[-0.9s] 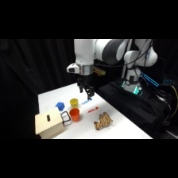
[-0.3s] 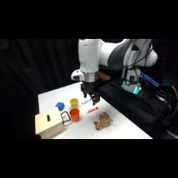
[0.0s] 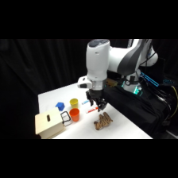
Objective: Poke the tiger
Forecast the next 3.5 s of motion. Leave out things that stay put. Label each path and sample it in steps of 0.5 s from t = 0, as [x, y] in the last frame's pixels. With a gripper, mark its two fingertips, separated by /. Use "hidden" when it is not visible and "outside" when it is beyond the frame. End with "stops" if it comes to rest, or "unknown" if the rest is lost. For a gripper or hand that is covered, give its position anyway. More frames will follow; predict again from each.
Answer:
black robot gripper: [92, 106]/[99, 111] [99, 115]/[101, 117] [100, 120]/[102, 121] [102, 124]/[103, 124] [101, 121]/[102, 121] [98, 112]/[99, 112] [93, 104]/[99, 108] [89, 97]/[98, 105]

